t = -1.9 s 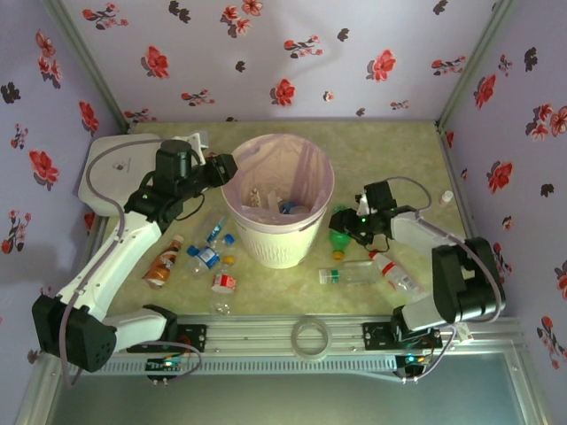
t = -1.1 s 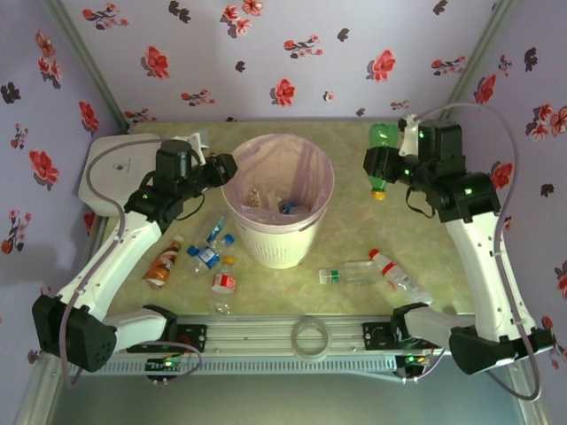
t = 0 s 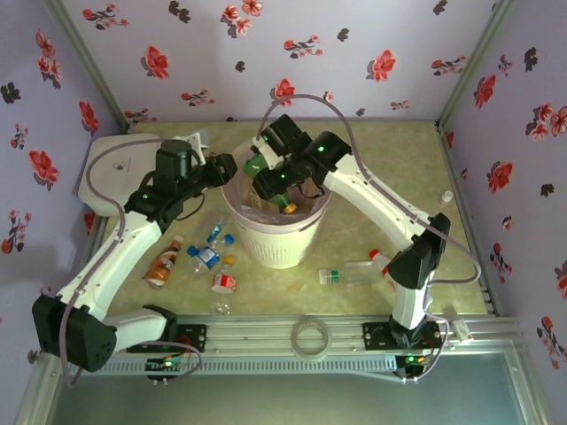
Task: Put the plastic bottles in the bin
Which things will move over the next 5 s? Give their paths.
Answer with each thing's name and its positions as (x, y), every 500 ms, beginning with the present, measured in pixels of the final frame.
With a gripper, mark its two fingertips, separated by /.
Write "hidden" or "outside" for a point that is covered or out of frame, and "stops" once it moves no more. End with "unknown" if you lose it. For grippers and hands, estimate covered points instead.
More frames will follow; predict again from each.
green bottle with yellow cap: (268, 182) (268, 193) (268, 194) (269, 194) (289, 197) stops
clear bottle with green neck: (351, 274) (351, 274) (351, 274) (351, 274) (351, 274) (351, 274) (351, 274) (351, 273) (350, 272) (350, 268) (354, 252)
robot's right gripper: (261, 189)/(275, 181) (261, 203)/(274, 194) (260, 205)/(274, 196) (259, 204)/(278, 193) (261, 189)/(285, 175) (304, 168)/(335, 155) (353, 236)/(380, 244) (342, 270)/(362, 291) (346, 257)/(360, 280) (346, 258)/(357, 275) (350, 251)/(360, 266)

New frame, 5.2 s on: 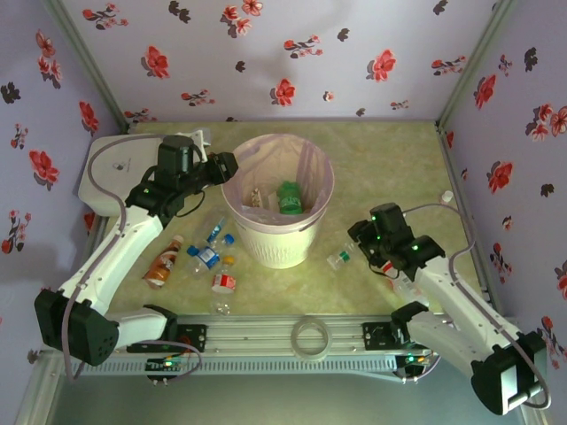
clear bottle with green neck: (355, 246) (384, 190) (355, 160) (325, 129) (282, 131) (274, 155) (277, 179) (278, 190) (277, 197) stops
robot's right gripper: (354, 233)/(364, 247) (384, 183)/(395, 195) (396, 130)/(410, 141) (338, 108)/(355, 114) (272, 126)/(289, 126) (266, 151)/(283, 146) (267, 179)/(282, 172) (270, 198)/(284, 190) (267, 206)/(283, 196) (255, 200)/(283, 182) (262, 179)/(292, 158)

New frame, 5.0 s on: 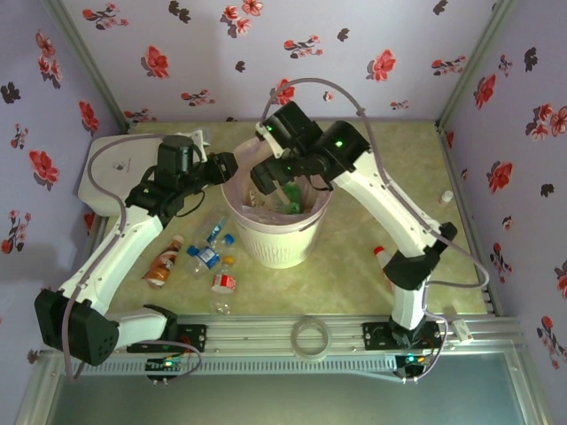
clear bottle with red cap: (400, 281) (400, 281) (400, 281) (399, 281) (392, 281) (383, 279) (381, 254) (382, 223) (387, 184) (384, 143) (328, 126)
robot's right gripper: (262, 178)/(293, 157) (367, 175)/(404, 169) (378, 247)/(411, 244) (366, 265)/(395, 261) (371, 267)/(393, 266) (372, 261)/(386, 261) (370, 246)/(380, 246) (376, 200)/(385, 202) (390, 153)/(400, 156) (395, 108)/(405, 111) (321, 93)/(331, 93)

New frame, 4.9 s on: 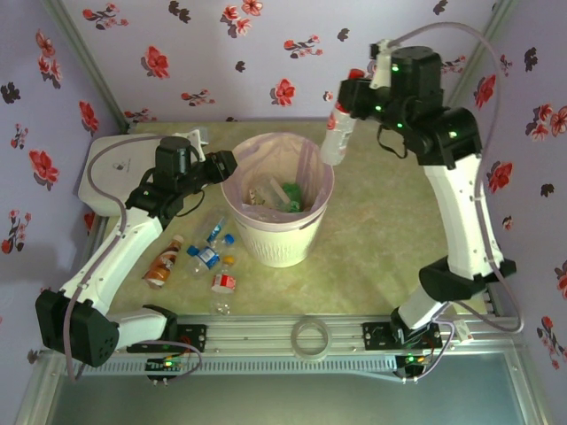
clear bottle with green neck: (274, 195) (274, 195) (272, 197) (270, 199) (271, 200) (275, 201) (281, 202) (302, 200) (314, 199) stops
clear bottle with red cap: (342, 119) (271, 153) (286, 173) (285, 186) (286, 193) (293, 193) (297, 194) (316, 191) (328, 191) stops
white bin with pink liner: (278, 199) (278, 199) (278, 199) (278, 199) (278, 199) (278, 199) (284, 198) (305, 195) (319, 195) stops
robot's left gripper: (224, 160)/(233, 157) (224, 160)/(233, 157) (224, 160)/(233, 157) (224, 160)/(233, 157) (224, 160)/(233, 157) (224, 160)/(233, 157) (231, 160)/(240, 157) (257, 156)/(266, 154) (268, 158)/(281, 156) (254, 158)/(283, 161) (191, 132)/(224, 132)
robot's right gripper: (344, 89)/(354, 90) (262, 125)/(271, 123) (272, 149)/(282, 146) (264, 167)/(273, 163) (261, 183)/(278, 174) (260, 167)/(287, 153) (349, 138)/(374, 143) (363, 170)/(379, 181) (361, 177)/(372, 185) (363, 174)/(371, 181) (364, 173)/(371, 179)

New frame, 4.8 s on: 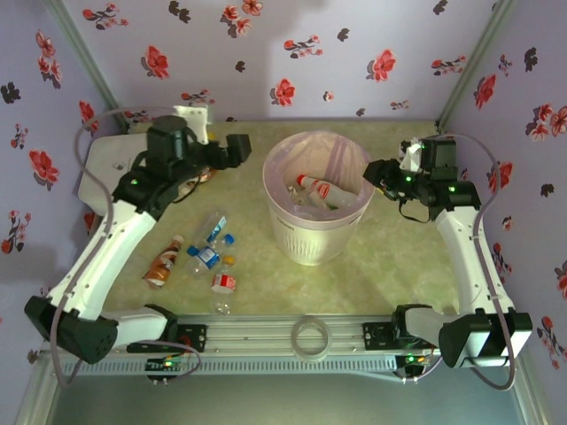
clear bottle with green neck: (314, 200) (314, 200) (314, 200) (310, 201) (306, 203) (305, 203) (303, 204) (298, 206) (293, 206) stops
clear bottle with red cap: (327, 192) (327, 192) (327, 192) (324, 193) (320, 194) (319, 195) (316, 195) (312, 196) (306, 196) stops
white bin with pink liner: (319, 197) (319, 197) (319, 197) (315, 197) (311, 199) (309, 200) (307, 201) (303, 202) (297, 203) stops
brown coffee bottle: (203, 174) (203, 174) (203, 174) (204, 174) (206, 174) (200, 145) (229, 112) (271, 116) (288, 154) (296, 179) (299, 186)
robot's left gripper: (215, 136)/(247, 138) (180, 157)/(212, 158) (184, 165)/(210, 168) (192, 178)/(214, 180) (195, 179)/(212, 180) (190, 150)/(206, 151) (219, 111)/(236, 116) (268, 120)/(282, 130) (288, 163)/(299, 171) (286, 182)/(295, 190) (286, 185)/(298, 198)
robot's right gripper: (364, 173)/(371, 180) (364, 173)/(371, 179) (363, 173)/(370, 179) (359, 173)/(366, 180) (355, 174)/(362, 179) (353, 174)/(360, 179) (352, 174)/(359, 178) (344, 174)/(351, 178) (335, 172)/(342, 176) stops

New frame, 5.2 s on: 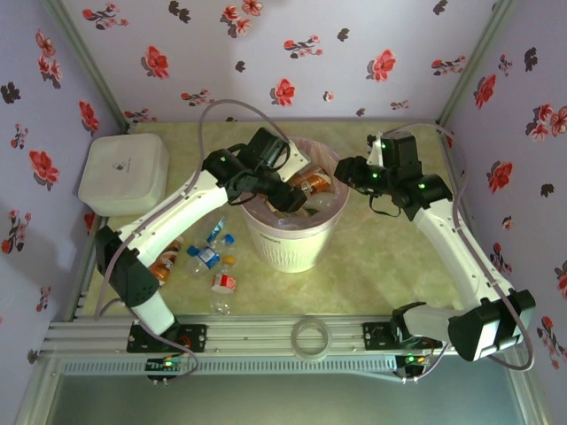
brown coffee bottle: (300, 188) (306, 196) (312, 205) (316, 208) stops
clear bottle with blue cap and light-blue label: (209, 232) (209, 232) (209, 232) (209, 232) (209, 232) (209, 232) (208, 232) (208, 232) (208, 231) (207, 220) (204, 186)
robot's left gripper: (284, 182)/(301, 199) (277, 152)/(298, 174) (173, 155)/(204, 160) (179, 214)/(208, 215) (191, 226)/(222, 227) (197, 229)/(225, 230) (200, 225)/(222, 226) (198, 202)/(223, 203) (198, 226)/(221, 227) (202, 222)/(219, 224) (192, 162)/(205, 163)

